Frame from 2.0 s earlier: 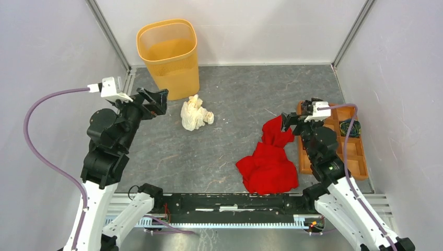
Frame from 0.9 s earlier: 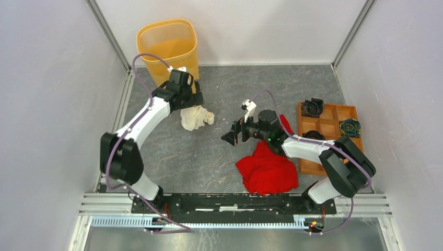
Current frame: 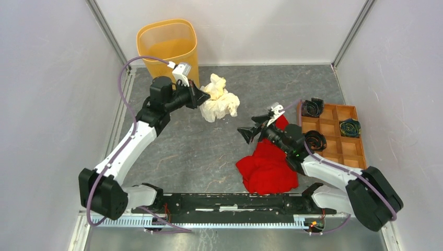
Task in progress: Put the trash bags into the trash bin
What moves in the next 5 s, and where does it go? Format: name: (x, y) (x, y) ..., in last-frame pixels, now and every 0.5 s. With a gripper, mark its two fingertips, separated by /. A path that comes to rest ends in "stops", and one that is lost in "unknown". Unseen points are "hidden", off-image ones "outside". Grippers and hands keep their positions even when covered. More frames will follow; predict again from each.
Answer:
translucent pale yellow trash bag: (219, 100) (227, 107) (222, 108) (217, 113) (224, 124) (231, 135) (230, 138) (229, 141) (230, 142) (226, 142) (223, 131)
robot's left gripper: (210, 96)/(210, 96) (220, 102)/(220, 102) (214, 100)/(214, 100) (204, 95)/(204, 95) (223, 106)/(223, 106) (235, 120)/(235, 120) (234, 122)/(234, 122) (235, 123)/(235, 123) (235, 123)/(235, 123) (235, 125)/(235, 125) (200, 102)/(218, 103)
robot's right gripper: (238, 128)/(251, 118) (232, 128)/(241, 119) (230, 128)/(230, 128) (234, 133)/(237, 129) (251, 120)/(269, 110) (250, 125)/(263, 115) (252, 130)/(260, 114) (244, 140)/(248, 123) (245, 130)/(250, 116) (242, 128)/(246, 117) (247, 116)/(247, 116)

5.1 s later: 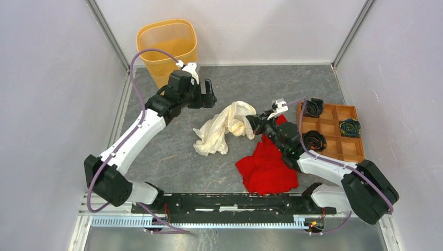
translucent pale yellow trash bag: (223, 128) (232, 123) (239, 121) (232, 125) (229, 109) (235, 103) (235, 100) (237, 57) (222, 108) (215, 112) (222, 108)
robot's left gripper: (198, 100)/(216, 100) (226, 134)/(239, 135) (235, 122)/(244, 122) (219, 118)/(219, 118) (217, 97)/(217, 97) (205, 63)/(205, 63) (211, 113)/(211, 113) (213, 81)/(213, 81) (206, 91)/(207, 91) (176, 124)/(194, 124) (195, 144)/(208, 144)
robot's right gripper: (248, 115)/(248, 115) (256, 114)/(256, 114) (259, 114)/(259, 114) (252, 119)/(252, 119) (251, 117)/(251, 117) (266, 78)/(266, 78) (236, 117)/(236, 117) (245, 100)/(245, 100) (232, 110)/(232, 110) (236, 111)/(236, 111) (247, 94)/(247, 94)

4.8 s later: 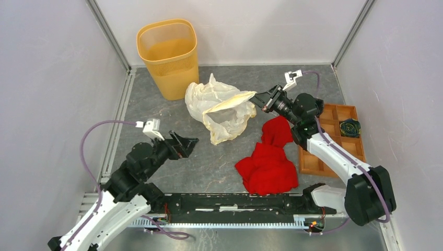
translucent pale yellow trash bag: (220, 109) (226, 105) (231, 106) (233, 102) (232, 60) (229, 100) (234, 67) (227, 103) (224, 114) (224, 124) (232, 125)
robot's left gripper: (183, 139)/(197, 138) (202, 139)/(215, 138) (217, 125)/(221, 126) (202, 136)/(202, 136) (208, 35)/(208, 35) (199, 150)/(199, 150) (188, 74)/(188, 74) (186, 130)/(186, 130) (217, 107)/(217, 107) (229, 113)/(229, 113) (229, 113)/(229, 113)
robot's right gripper: (247, 96)/(247, 96) (248, 88)/(248, 88) (251, 86)/(251, 86) (254, 122)/(254, 122) (276, 34)/(276, 34) (257, 132)/(257, 132) (278, 75)/(278, 75) (257, 121)/(257, 121) (233, 108)/(233, 108) (231, 125)/(235, 121) (237, 127)/(249, 116)

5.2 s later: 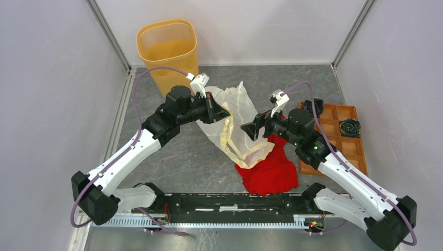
translucent pale yellow trash bag: (236, 125) (236, 125) (233, 126) (231, 125) (234, 126) (235, 126) (236, 126) (237, 126) (238, 126) (244, 124) (254, 121)
robot's left gripper: (229, 113)/(229, 113) (228, 114)/(228, 114) (233, 128)/(233, 128) (241, 139)/(241, 139) (257, 144)/(257, 144) (260, 144)/(260, 144) (262, 146)/(262, 146) (263, 144)/(263, 144) (265, 139)/(265, 139) (245, 132)/(259, 134) (185, 68)/(207, 66)
robot's right gripper: (242, 125)/(257, 116) (251, 139)/(265, 132) (233, 148)/(239, 144) (263, 141)/(278, 136) (259, 150)/(268, 144) (258, 152)/(270, 149) (248, 154)/(256, 154) (247, 146)/(255, 146) (250, 142)/(257, 142) (257, 140)/(257, 140) (263, 136)/(263, 136)

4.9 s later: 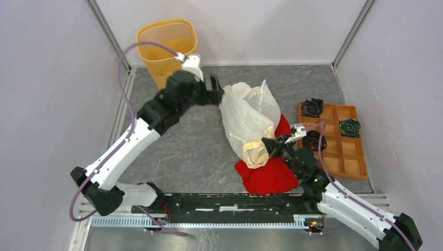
translucent pale yellow trash bag: (250, 122) (265, 119) (267, 120) (272, 118) (269, 116) (260, 105) (257, 76) (233, 61) (193, 64) (172, 83) (193, 79)
orange mesh trash bin: (168, 59) (168, 59) (168, 59) (164, 64) (158, 83) (171, 99) (178, 106) (179, 111) stops
robot's left gripper: (202, 89)/(223, 91) (192, 39)/(208, 40) (184, 48)/(196, 50) (193, 51)/(193, 51) (190, 67)/(190, 67) (207, 93)/(207, 93) (211, 108)/(211, 108) (200, 112)/(215, 120) (154, 101)/(173, 108) (147, 100)/(166, 98) (167, 97)/(188, 94)
robot's right gripper: (263, 138)/(263, 138) (265, 136)/(265, 136) (268, 134)/(268, 134) (270, 131)/(270, 131) (270, 119)/(270, 119) (269, 93)/(269, 93) (277, 60)/(277, 60) (279, 32)/(279, 32) (215, 29)/(215, 29) (203, 47)/(203, 47) (221, 41)/(221, 41)

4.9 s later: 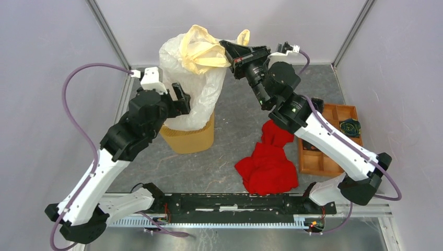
translucent pale yellow trash bag: (195, 78) (186, 87) (185, 95) (186, 101) (181, 101) (180, 100) (179, 100) (179, 101) (176, 100) (179, 107) (179, 112)
robot's left gripper: (167, 98)/(188, 95) (161, 106)/(180, 104) (150, 96)/(169, 91) (169, 101)/(170, 100) (157, 110)/(157, 110) (158, 106)/(158, 106) (160, 105)/(160, 105) (160, 107)/(160, 107) (155, 107)/(155, 107) (141, 127)/(141, 127) (145, 127)/(145, 127)
robot's right gripper: (222, 41)/(222, 41) (199, 57)/(199, 57) (191, 76)/(191, 76) (189, 77)/(194, 81) (204, 95)/(220, 80) (195, 121)/(198, 95) (190, 120)/(190, 100) (179, 117)/(179, 102) (188, 99)/(188, 99) (231, 96)/(232, 96) (203, 107)/(213, 80)

